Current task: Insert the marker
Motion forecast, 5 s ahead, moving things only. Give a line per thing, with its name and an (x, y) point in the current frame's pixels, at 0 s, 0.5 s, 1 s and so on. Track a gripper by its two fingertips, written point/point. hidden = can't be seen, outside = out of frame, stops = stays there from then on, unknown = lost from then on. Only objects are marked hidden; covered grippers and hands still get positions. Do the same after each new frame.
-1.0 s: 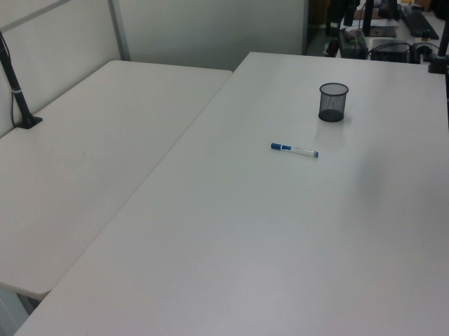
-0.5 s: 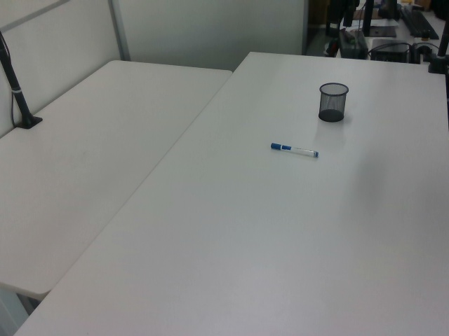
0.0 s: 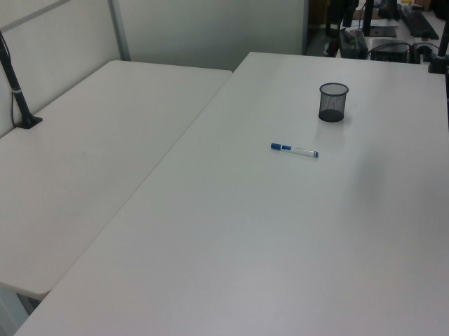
blue and white marker: (295, 150) (295, 150) (295, 150) (295, 150) (295, 150) (293, 145) (303, 85) (324, 67) (325, 68) (328, 82) (331, 93)
gripper: (345, 27)/(333, 38) (317, 52)/(312, 64) (284, 96)/(275, 109) (279, 127)/(271, 140) (285, 140)/(279, 151) (278, 142)/(276, 145) (288, 79)/(285, 81) (310, 59)/(308, 62) (312, 59)/(310, 62) (316, 73)/(313, 76) (318, 76)/(314, 80)

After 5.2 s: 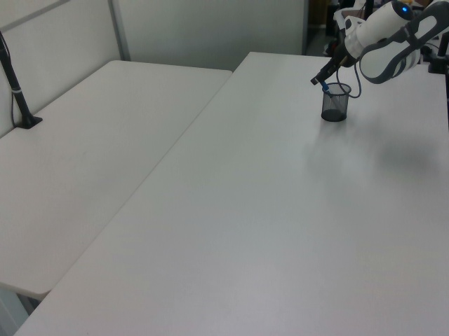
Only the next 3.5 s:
gripper: (321, 72)/(312, 82) (324, 63)/(312, 75) (340, 38)/(329, 47) (353, 22)/(337, 25) (339, 28)/(322, 36) (335, 36)/(324, 51) (335, 33)/(326, 48) (336, 31)/(322, 39)

